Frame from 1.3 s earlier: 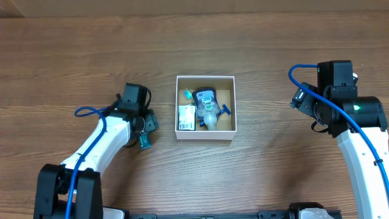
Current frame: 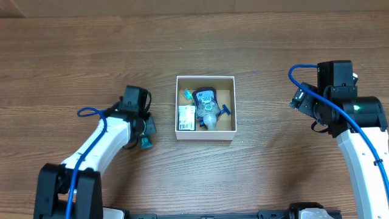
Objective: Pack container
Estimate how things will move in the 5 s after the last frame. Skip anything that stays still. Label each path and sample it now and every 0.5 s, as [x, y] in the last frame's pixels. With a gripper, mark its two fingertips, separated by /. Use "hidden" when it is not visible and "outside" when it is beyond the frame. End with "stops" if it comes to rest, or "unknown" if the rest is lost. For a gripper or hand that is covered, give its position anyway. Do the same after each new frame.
teal toothpaste tube: [143, 129] [160, 120] [176, 111] [183, 107] stops
robot's left gripper: [143, 122]/[143, 122] [181, 87]/[183, 87] [196, 88]/[224, 89] [98, 85]/[131, 70] [78, 93]/[112, 76] stops
robot's right gripper: [302, 98]/[334, 114] [302, 98]/[334, 114] [302, 98]/[334, 114] [302, 98]/[334, 114] [302, 98]/[334, 114] [302, 98]/[334, 114] [302, 98]/[334, 114] [332, 98]/[368, 115] [369, 119]/outside [297, 115]/[326, 115] [279, 124]/[309, 124]

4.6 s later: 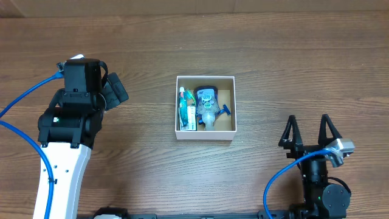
robot's left gripper: [78, 93]/[111, 76] [78, 93]/[111, 76] [78, 93]/[111, 76] [51, 106]/[88, 85] [13, 204]/[51, 191] [47, 181]/[81, 166] [91, 124]/[123, 120] [99, 127]/[132, 125] stops
robot's right gripper: [291, 117]/[322, 116] [278, 125]/[308, 125] stops

